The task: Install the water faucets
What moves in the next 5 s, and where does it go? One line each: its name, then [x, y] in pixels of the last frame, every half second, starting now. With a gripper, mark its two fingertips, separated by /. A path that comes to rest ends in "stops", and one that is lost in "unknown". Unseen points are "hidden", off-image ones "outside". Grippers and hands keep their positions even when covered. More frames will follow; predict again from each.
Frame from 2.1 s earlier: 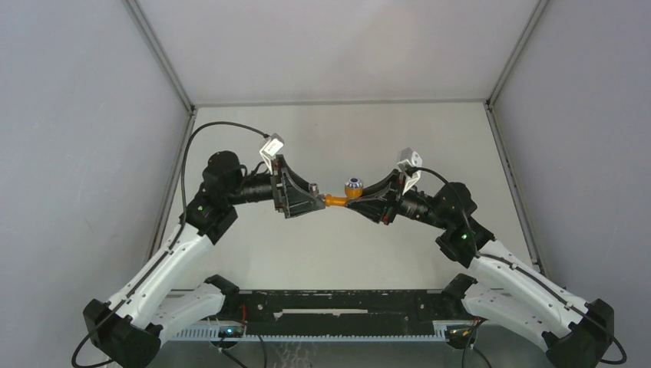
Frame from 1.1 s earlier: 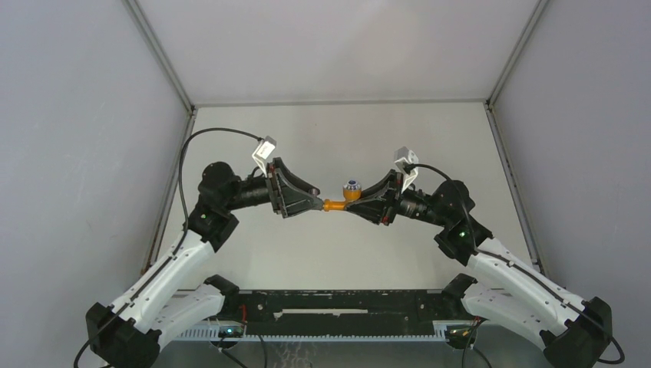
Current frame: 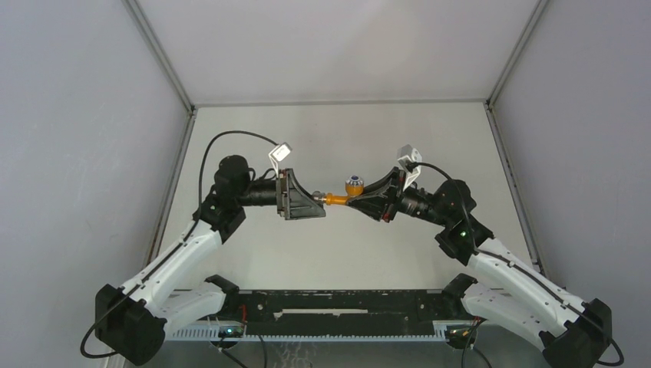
robot's left gripper: [323, 206]/[325, 211] [324, 206]/[325, 208] [324, 201]/[324, 202] [324, 201]/[324, 202] [324, 201]/[324, 202] [323, 202]/[322, 203] [321, 201]/[321, 201] [319, 195]/[320, 196] [313, 182]/[313, 182] [314, 192]/[314, 191] [313, 198]/[312, 198]
robot's right gripper: [348, 198]/[350, 193] [346, 201]/[347, 196] [345, 205]/[347, 200] [346, 203]/[347, 198] [346, 202]/[348, 197] [346, 200]/[347, 195] [345, 197]/[346, 194] [336, 190]/[342, 203] [358, 191]/[367, 197] [354, 211]/[363, 186] [336, 210]/[341, 191]

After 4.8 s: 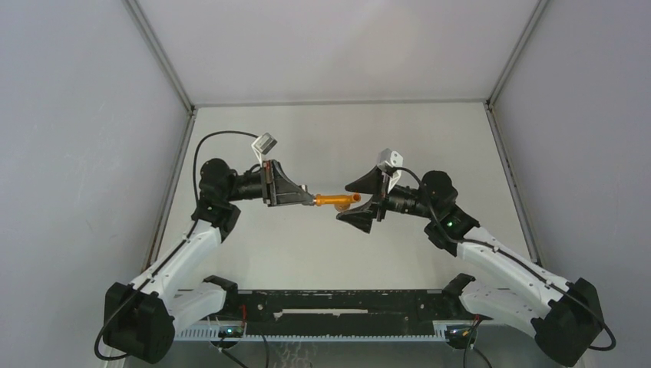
orange faucet with chrome knob: [339, 200] [338, 199] [339, 198] [341, 191] [340, 189] [339, 189] [337, 196] [335, 201] [335, 197] [335, 186] [333, 185]
silver metal pipe fitting: [306, 196] [306, 192] [308, 189] [311, 184] [311, 183] [310, 188] [309, 196] [309, 197] [308, 190] [306, 182] [305, 183]
robot's left gripper: [313, 197]/[313, 197] [312, 194]/[312, 194] [314, 190]/[315, 191] [316, 185]/[317, 184] [316, 184]/[316, 183] [316, 188]/[316, 187] [314, 199]/[315, 198] [315, 200]/[316, 200] [314, 194]/[315, 193] [311, 177]/[312, 177] [310, 181]/[311, 181]
robot's right gripper: [337, 214]/[345, 187] [338, 200]/[340, 197] [345, 189]/[349, 207] [359, 196]/[369, 192] [333, 212]/[339, 202] [334, 214]/[337, 203] [342, 179]/[350, 169] [326, 191]/[335, 181] [325, 201]/[332, 192] [324, 217]/[330, 209] [333, 210]/[337, 195]

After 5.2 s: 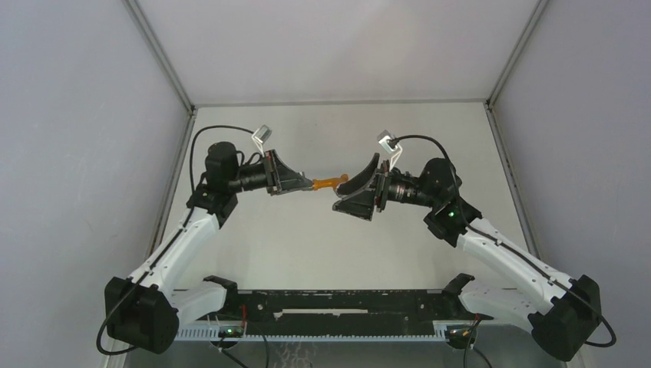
orange faucet with chrome knob: [333, 184] [332, 192] [332, 200] [333, 200] [333, 197] [334, 199] [336, 202] [335, 208] stops
silver metal pipe fitting: [304, 183] [304, 188] [305, 193] [305, 192] [304, 190] [305, 191] [307, 196] stops
robot's left gripper: [310, 183]/[311, 183] [310, 191]/[311, 190] [311, 196]/[312, 195] [311, 194]/[312, 193] [310, 192]/[311, 191] [310, 192]/[311, 191] [314, 200]/[315, 200] [315, 205]/[316, 205] [315, 205]/[316, 205] [315, 204]/[315, 204] [316, 196]/[317, 197]
robot's right gripper: [333, 204]/[337, 189] [334, 193]/[345, 176] [340, 224]/[356, 192] [345, 218]/[366, 189] [331, 223]/[341, 201] [325, 236]/[330, 211] [327, 223]/[334, 199] [333, 205]/[344, 183] [336, 221]/[347, 192] [331, 214]/[333, 208] [334, 208]/[336, 208]

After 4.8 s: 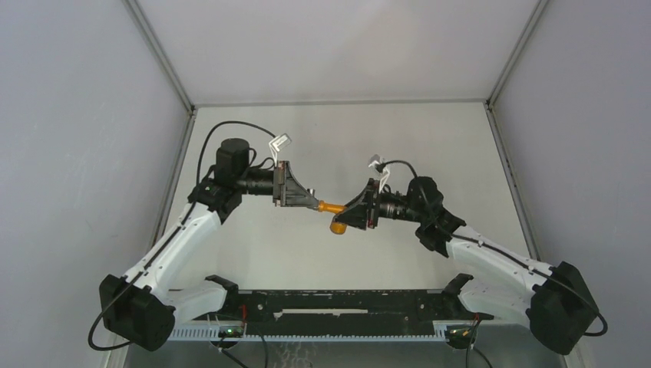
orange faucet with chrome knob: [338, 215] [341, 205] [344, 196] [345, 200] [346, 203] [346, 204] [346, 205] [343, 202] [339, 199] [342, 205] [340, 210]
robot's left gripper: [316, 202]/[317, 202] [317, 193]/[318, 194] [318, 189]/[319, 190] [319, 192]/[320, 193] [320, 195]/[322, 198] [320, 198]/[322, 203] [320, 201]/[322, 206] [317, 203]/[320, 207] [313, 202]/[315, 203] [318, 207]/[318, 207] [316, 212]/[316, 212]
robot's right gripper: [335, 214]/[336, 210] [337, 202]/[337, 208] [341, 181]/[341, 198] [341, 196]/[342, 201] [342, 197]/[343, 201] [342, 198]/[343, 203] [343, 198]/[344, 203] [340, 192]/[343, 209] [349, 198]/[352, 212] [360, 222]/[369, 199] [339, 225]/[347, 197]

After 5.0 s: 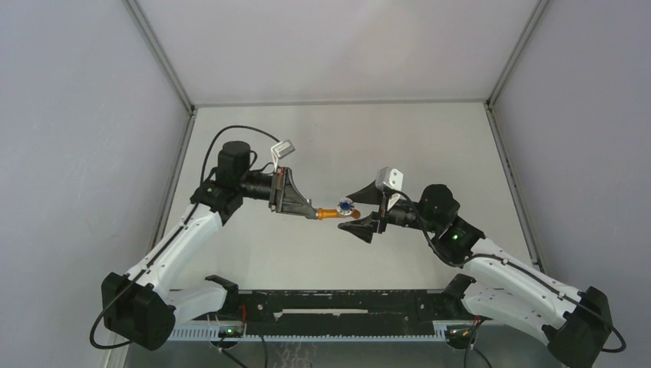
orange faucet with chrome knob: [340, 210] [336, 202] [331, 193] [331, 193] [333, 197] [333, 201] [331, 204] [330, 203] [329, 205] [334, 204] [354, 200]
silver metal pipe fitting: [309, 210] [305, 205] [300, 200] [300, 198] [302, 199] [302, 201] [301, 205] [299, 205] [299, 207] [311, 207] [347, 204]
robot's left gripper: [316, 212]/[316, 213] [315, 211]/[315, 212] [304, 200]/[306, 203] [308, 198]/[309, 199] [309, 197]/[309, 196] [307, 205]/[308, 204] [306, 208]/[307, 206] [305, 208]/[306, 207] [304, 210]/[305, 209] [305, 197]/[311, 192] [284, 178]/[301, 172]
robot's right gripper: [338, 224]/[345, 198] [340, 214]/[340, 212] [335, 205]/[336, 209] [354, 223]/[363, 199] [343, 229]/[356, 194] [334, 211]/[347, 183] [331, 202]/[339, 184] [328, 199]/[332, 187] [327, 206]/[332, 193] [326, 203]/[332, 191] [345, 180]/[355, 171]

